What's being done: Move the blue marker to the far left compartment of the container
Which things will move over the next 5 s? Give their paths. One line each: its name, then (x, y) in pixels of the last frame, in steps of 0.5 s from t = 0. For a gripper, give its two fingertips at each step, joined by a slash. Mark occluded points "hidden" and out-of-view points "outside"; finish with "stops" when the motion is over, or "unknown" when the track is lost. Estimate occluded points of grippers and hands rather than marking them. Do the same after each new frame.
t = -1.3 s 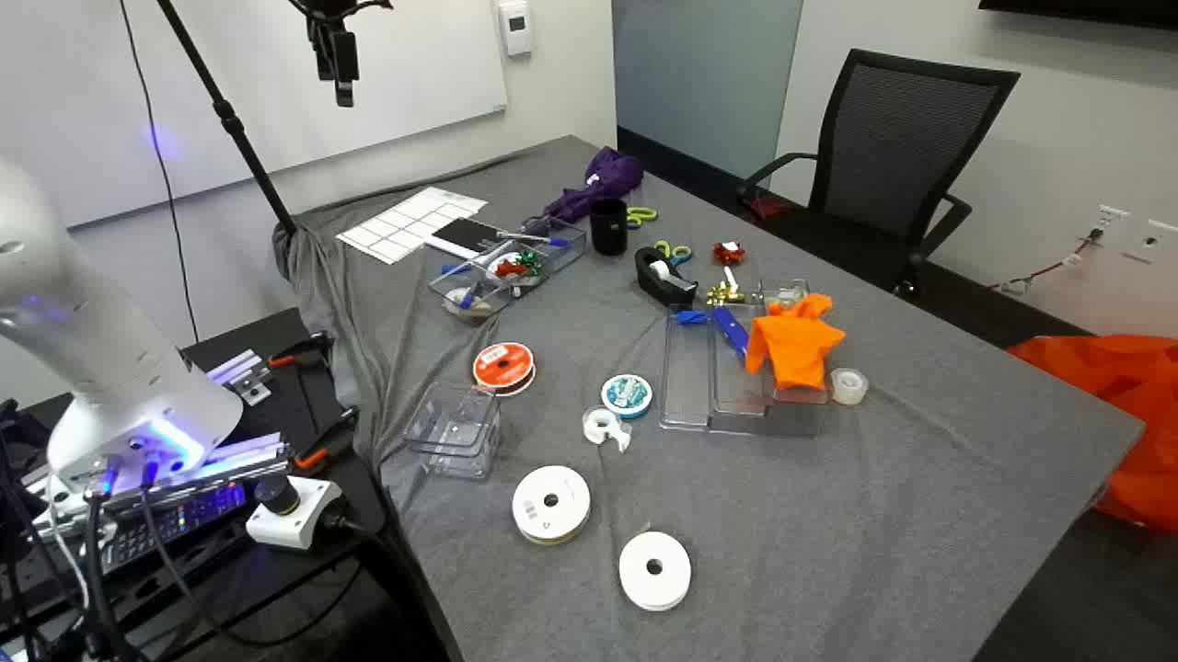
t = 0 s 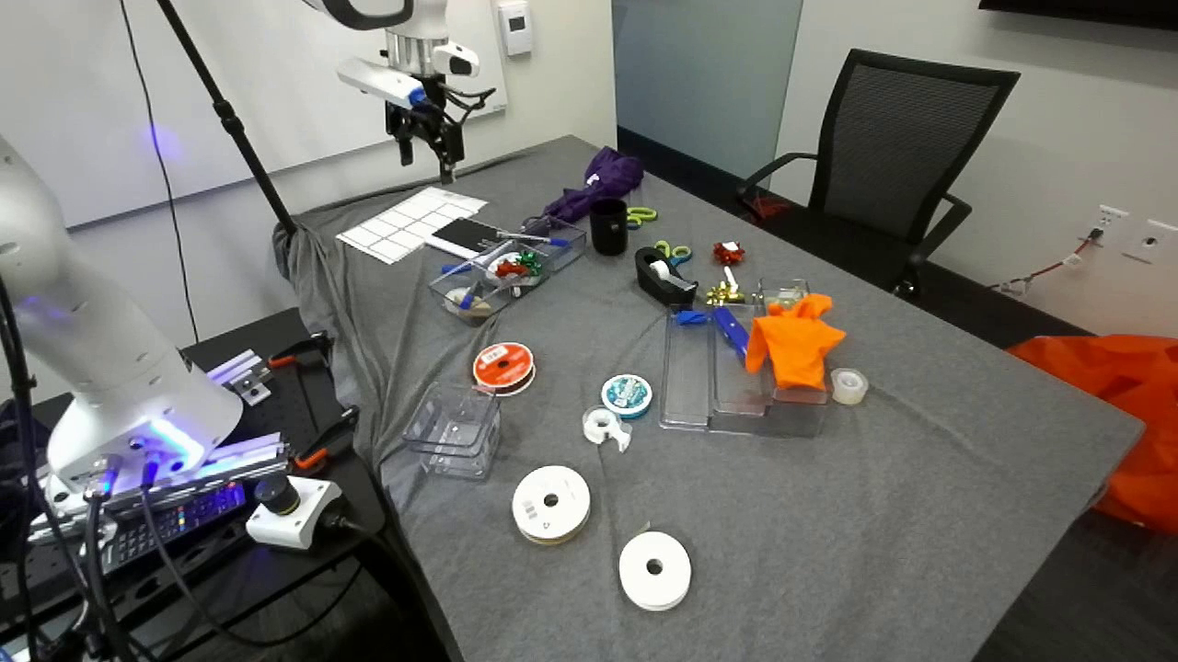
blue marker: (473, 292) (473, 292) (473, 292) (473, 292) (473, 292) (473, 292) (472, 290) (464, 271) (453, 231) (476, 187) (521, 204)
gripper: (447, 180)/(410, 164) (461, 231)/(416, 218) (465, 238)/(419, 227) (478, 283)/(432, 273) (488, 303)/(442, 294) (479, 310)/(456, 306) (471, 309)/(462, 308) (465, 291)/(456, 289) (438, 252)/(429, 249) (455, 197)/(448, 192) (502, 210)/(497, 204)

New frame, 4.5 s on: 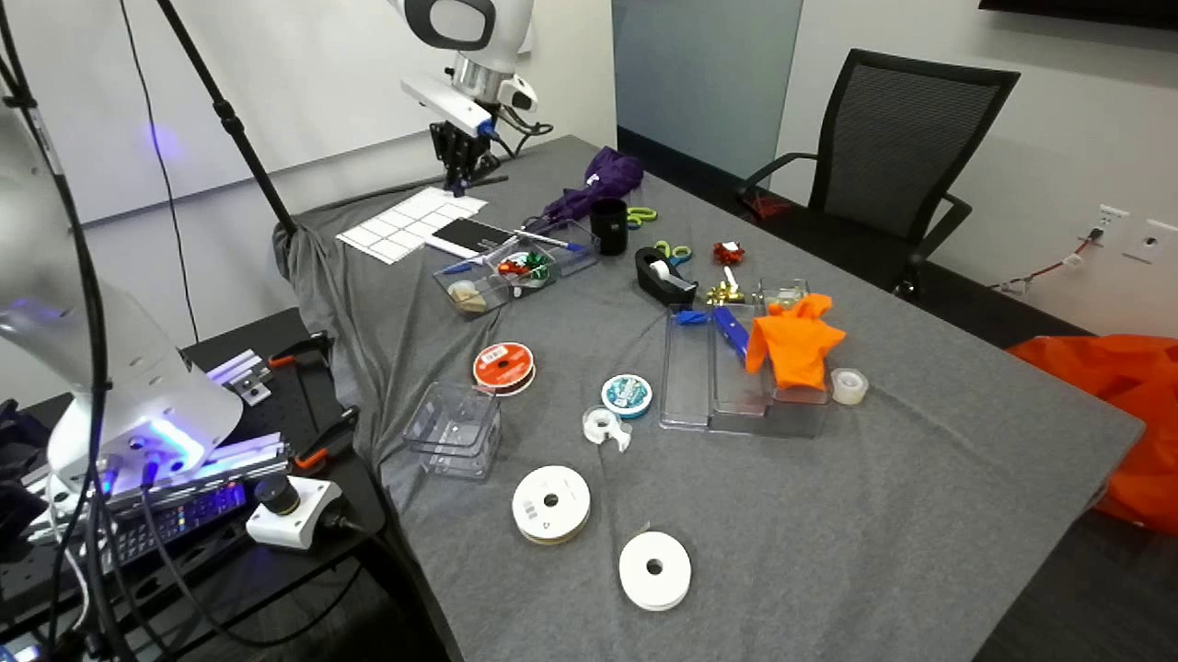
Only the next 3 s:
blue marker: (479, 184) (522, 205) (539, 222) (539, 236) stops
gripper: (459, 196)/(451, 191) (503, 211)/(499, 206) (515, 224)/(512, 218) (529, 226)/(525, 214) (534, 226)/(525, 199) (538, 227)/(512, 199) (548, 218)/(511, 201)

